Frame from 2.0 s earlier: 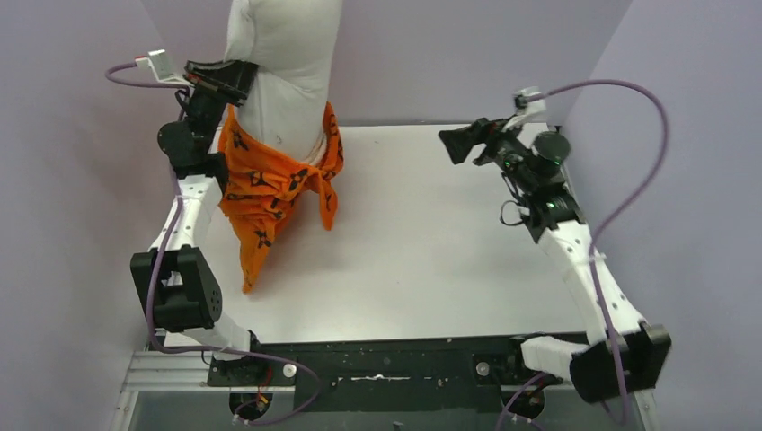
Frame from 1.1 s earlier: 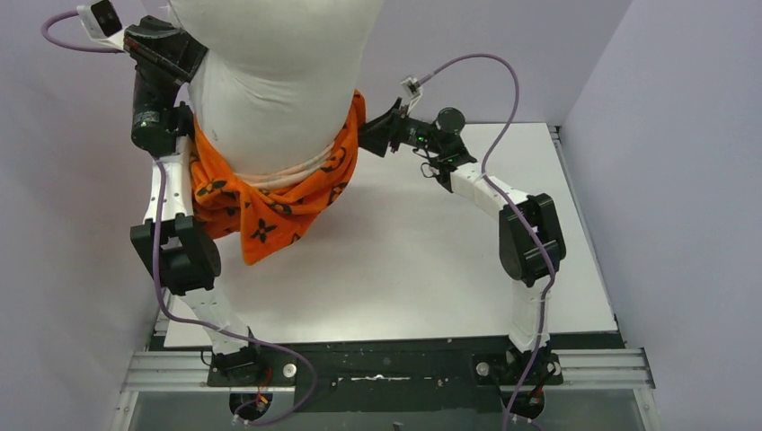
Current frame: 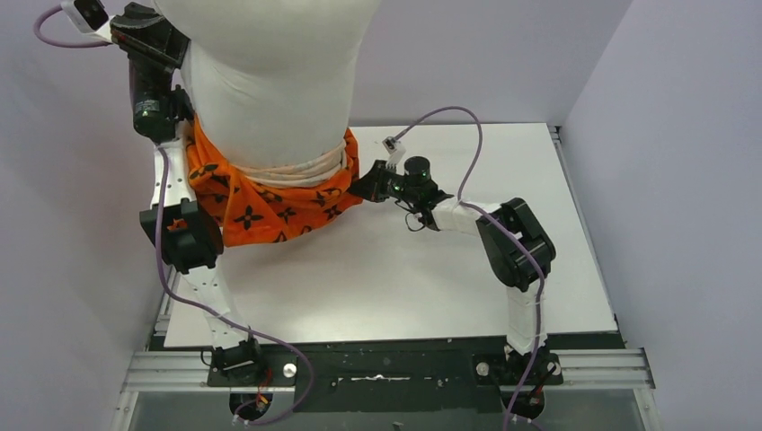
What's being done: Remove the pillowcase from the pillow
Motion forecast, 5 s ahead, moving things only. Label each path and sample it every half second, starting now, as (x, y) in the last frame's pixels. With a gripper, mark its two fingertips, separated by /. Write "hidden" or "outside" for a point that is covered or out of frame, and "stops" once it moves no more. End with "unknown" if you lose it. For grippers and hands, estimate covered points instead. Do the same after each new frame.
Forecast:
white pillow: (272, 83) (277, 75) (329, 72) (347, 74) (345, 74) (345, 73) (344, 69) (338, 56) (316, 58) (302, 66) (300, 70)
orange patterned pillowcase: (269, 196) (258, 185) (320, 185) (360, 191) (356, 192) (354, 191) (349, 189) (337, 181) (323, 185) (314, 191) (310, 200)
robot's left gripper: (185, 2)/(183, 3) outside/(223, 0) (297, 2)/(298, 2) (334, 29)/(337, 29) (332, 25)/(335, 25) (332, 25)/(335, 25) (335, 16)/(338, 16) outside outside outside outside
robot's right gripper: (351, 189)/(351, 189) (381, 152)/(408, 149) (346, 232)/(379, 223) (349, 217)/(385, 210) (372, 215)/(401, 206) (366, 222)/(389, 213) (362, 232)/(362, 232) (361, 294)/(362, 294) (356, 299)/(377, 291) (387, 180)/(413, 172) (355, 163)/(370, 157)

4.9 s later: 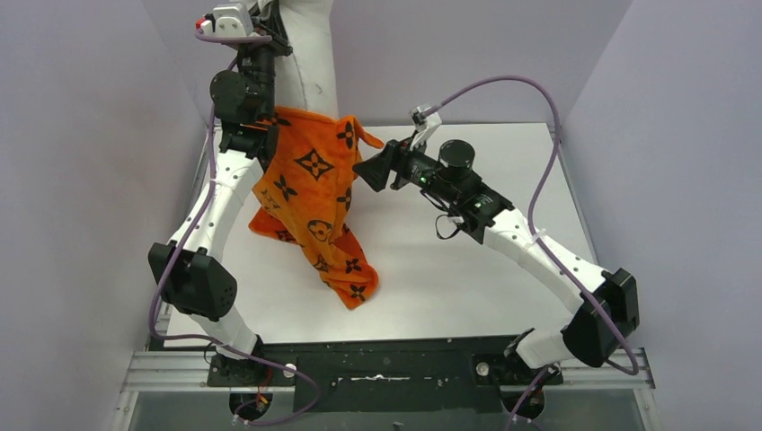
white pillow: (300, 70) (302, 70) (302, 70) (302, 70) (307, 72) (315, 75) (325, 78) (321, 83) (304, 101) (275, 101) (293, 134)
orange patterned pillowcase: (310, 200) (310, 200) (310, 201) (311, 201) (311, 204) (314, 210) (313, 215) (309, 220) (327, 241) (345, 226) (449, 215)
robot's left gripper: outside outside outside outside outside (292, 13)/(295, 13) (306, 25)/(308, 25) (302, 22)/(305, 22) outside outside (261, 37)/(263, 38)
robot's right gripper: (357, 165)/(375, 157) (348, 156)/(351, 155) (348, 171)/(348, 171) (341, 250)/(342, 249) (334, 189)/(365, 177) (306, 179)/(329, 170) (329, 194)/(330, 194) (329, 220)/(329, 220) (347, 314)/(347, 313) (405, 245)/(406, 245) (535, 159)/(536, 160)

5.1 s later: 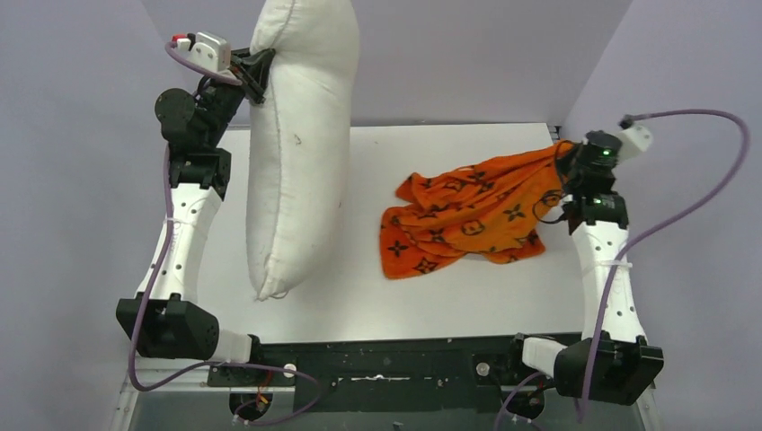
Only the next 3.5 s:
white pillow: (300, 143) (288, 149) (312, 178) (269, 183) (277, 205) (282, 219) stops
orange patterned pillowcase: (474, 213) (541, 223) stops
robot's left gripper: (265, 44)/(267, 45) (255, 53)/(257, 54) (296, 68)/(298, 69) (236, 92)/(238, 93) (293, 129)/(295, 130) (272, 120)/(305, 128) (229, 153)/(261, 149) (229, 151)/(262, 150)
robot's right gripper: (573, 153)/(573, 154) (541, 154)/(568, 177) (505, 164)/(536, 183) (511, 163)/(543, 182) (505, 166)/(539, 183) (503, 149)/(537, 166) (509, 145)/(544, 163) (495, 150)/(531, 162)

